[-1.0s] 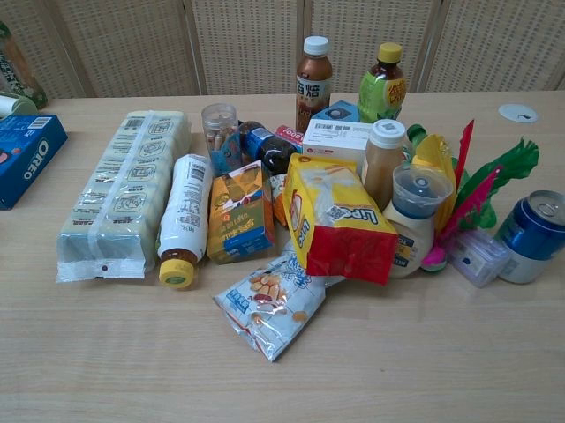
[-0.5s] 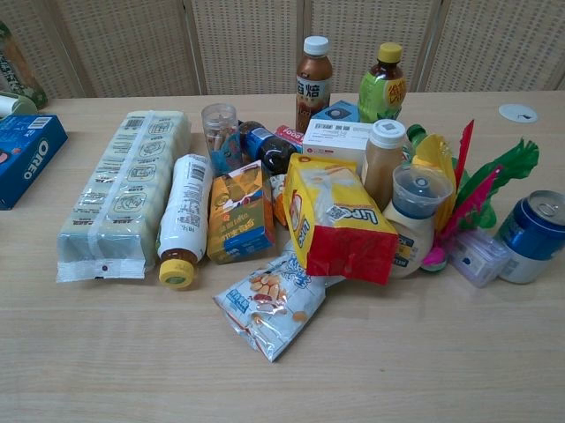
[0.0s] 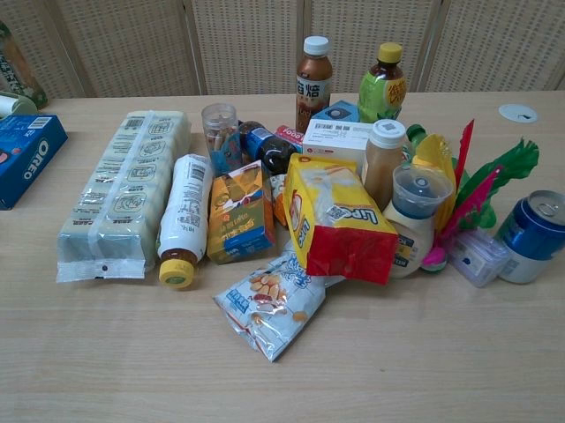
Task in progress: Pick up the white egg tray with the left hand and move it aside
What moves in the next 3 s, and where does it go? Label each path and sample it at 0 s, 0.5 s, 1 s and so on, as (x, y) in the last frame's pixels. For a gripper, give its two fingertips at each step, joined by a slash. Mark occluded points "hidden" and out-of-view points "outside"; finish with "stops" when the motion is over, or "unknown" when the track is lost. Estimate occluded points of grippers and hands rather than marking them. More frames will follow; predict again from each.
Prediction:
white plastic-wrapped egg tray: (128, 192) (128, 192) (128, 192) (138, 181) (133, 169) (82, 83) hidden
grey two-finger gripper: outside (34, 174)/(0, 275) (109, 175)/(71, 270) (135, 172)/(110, 247) (128, 165)/(111, 230) (64, 78)/(52, 155) outside

